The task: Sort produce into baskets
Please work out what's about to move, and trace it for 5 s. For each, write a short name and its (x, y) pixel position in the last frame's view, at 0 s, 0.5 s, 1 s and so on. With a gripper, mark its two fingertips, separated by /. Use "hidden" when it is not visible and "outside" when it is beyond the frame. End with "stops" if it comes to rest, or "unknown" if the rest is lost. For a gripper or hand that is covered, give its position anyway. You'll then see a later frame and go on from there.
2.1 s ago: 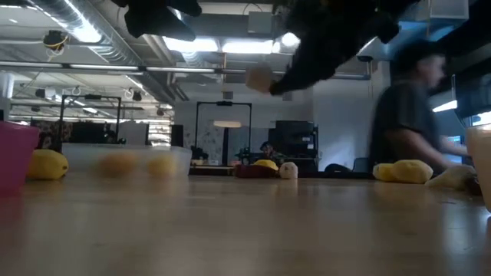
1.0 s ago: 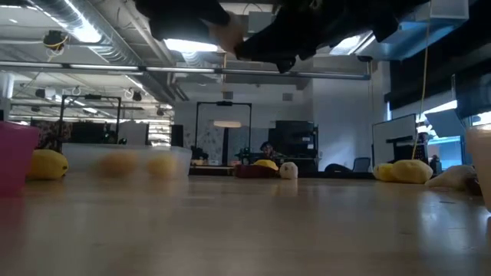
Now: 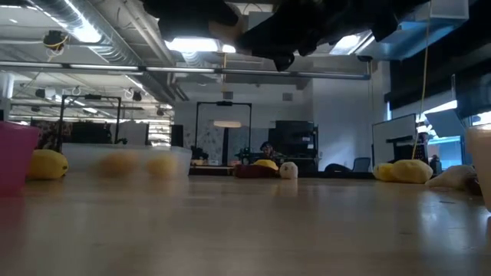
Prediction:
white garlic bulb: (226, 27) (176, 11) (80, 5) hidden hidden hidden hidden hidden hidden hidden hidden
robot's left gripper: (231, 34)/(234, 23) (198, 25)/(198, 10) (47, 13)/outside outside outside outside outside outside outside (90, 68)/(90, 50) (150, 58)/(151, 38)
robot's right gripper: (237, 45)/(236, 49) (238, 43)/(235, 53) (238, 43)/(235, 53) (238, 44)/(235, 55) (238, 44)/(235, 54) (238, 44)/(235, 54) (236, 48)/(234, 58) (237, 48)/(234, 58) (235, 48)/(233, 58) (235, 51)/(233, 60) (265, 104)/(268, 103)

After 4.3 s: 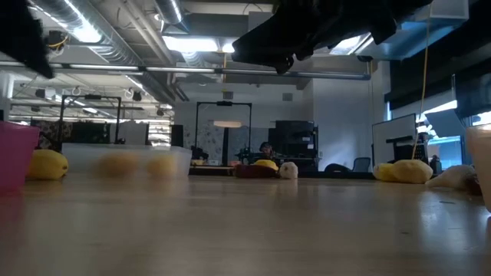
white garlic bulb: (288, 170) (288, 170) (288, 170) (289, 170) (290, 170) (291, 170) (292, 170) (287, 163) (271, 136) (252, 99) (239, 71)
robot's left gripper: (52, 77)/(45, 55) (129, 61)/(132, 42) (170, 69)/(170, 54) (178, 102)/(168, 90) (180, 122)/(170, 114) (183, 118)/(173, 110) (183, 118)/(173, 110) (182, 120)/(175, 108) (185, 116)/(182, 102) (207, 95)/(211, 75) (208, 88)/(216, 60)
robot's right gripper: (235, 49)/(233, 58) (248, 78)/(250, 81) (277, 120)/(282, 117) (280, 131)/(290, 131) (278, 146)/(293, 147) (283, 167)/(298, 166) (285, 169)/(297, 167) (286, 168)/(291, 167) (264, 128)/(268, 129) (246, 95)/(249, 97) (234, 66)/(236, 66)

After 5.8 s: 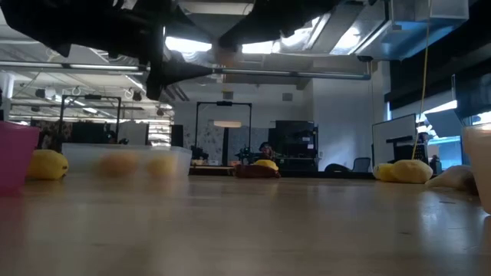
white garlic bulb: (227, 53) (226, 52) (226, 56) (215, 37) (137, 18) (11, 21) hidden hidden hidden hidden hidden
robot's left gripper: (213, 71)/(218, 44) (216, 53)/(218, 45) (217, 50)/(217, 49) (213, 21)/(212, 19) (155, 0)/outside (8, 10)/(6, 7) outside outside outside (60, 79)/(58, 61) (74, 100)/(74, 97)
robot's right gripper: (222, 41)/(224, 42) (221, 39)/(223, 40) (228, 25)/(231, 31) (283, 62)/(279, 67) (285, 66)/(282, 71) (284, 65)/(281, 70) (284, 65)/(281, 70) (280, 81)/(277, 84) (279, 81)/(276, 83) (279, 80)/(276, 83) (272, 82)/(270, 84)

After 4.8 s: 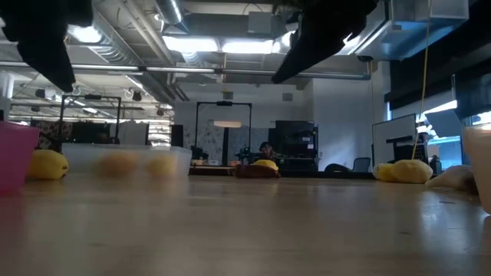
yellow lemon: (46, 165) (46, 165) (46, 165) (46, 165) (83, 146) (119, 127) (154, 110) (153, 137) (151, 162) stops
robot's left gripper: (70, 92)/(71, 84) (76, 115)/(73, 116) (67, 140)/(56, 144) (47, 159)/(30, 168) (46, 163)/(36, 169) (108, 130)/(106, 132) (150, 114)/(156, 115) (145, 140)/(153, 143) (142, 145)/(152, 150) (148, 117)/(156, 117) (92, 113)/(98, 111)
robot's right gripper: (276, 81)/(274, 83) (269, 86)/(269, 88) (268, 84)/(268, 86) (268, 85)/(267, 86) (267, 93)/(267, 94) stops

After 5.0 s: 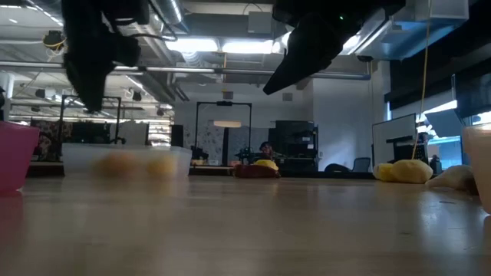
yellow lemon: hidden hidden hidden hidden (2, 165) (3, 165) (4, 164) (36, 151) (83, 131) (137, 114) (144, 135)
robot's left gripper: (92, 113)/(98, 111) (53, 121)/(55, 124) (29, 127)/(26, 138) (6, 134)/outside outside (7, 148)/outside outside (38, 148)/(23, 154) (89, 119)/(87, 120) (136, 104)/(140, 103) (142, 128)/(148, 129)

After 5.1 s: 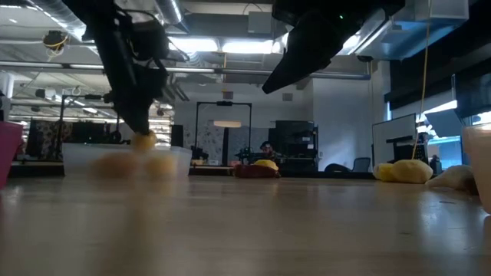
yellow lemon: (143, 141) (147, 152) (155, 159) (159, 163) stops
robot's left gripper: (140, 133)/(146, 134) (143, 141)/(150, 143) (145, 134)/(156, 137) (168, 108)/(178, 107) (179, 106)/(186, 105) (180, 112)/(187, 111) stops
robot's right gripper: (265, 91)/(265, 93) (265, 91)/(266, 93) (264, 90)/(265, 92) (269, 91)/(272, 90) (326, 113)/(331, 108) (371, 132)/(378, 126) (382, 139)/(394, 134) (390, 156)/(401, 147) (398, 167)/(407, 156) (404, 175)/(409, 165) (397, 164)/(401, 158)

